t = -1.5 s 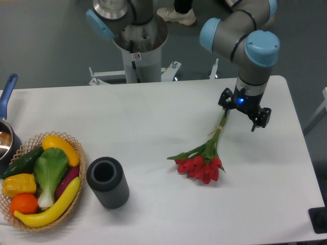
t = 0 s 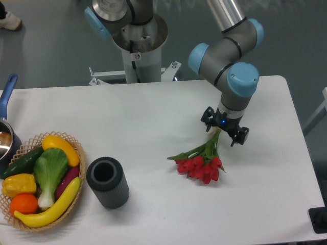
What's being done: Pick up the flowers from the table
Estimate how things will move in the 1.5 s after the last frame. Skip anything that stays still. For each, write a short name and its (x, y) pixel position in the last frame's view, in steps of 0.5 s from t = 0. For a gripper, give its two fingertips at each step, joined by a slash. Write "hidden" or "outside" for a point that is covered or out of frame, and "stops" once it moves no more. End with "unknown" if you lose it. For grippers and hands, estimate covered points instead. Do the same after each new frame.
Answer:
bunch of red tulips: (204, 157) (204, 157) (207, 160) (211, 156)
gripper: (207, 131)/(232, 146) (204, 138)/(228, 153) (213, 144)/(219, 148) (218, 139)/(224, 142)

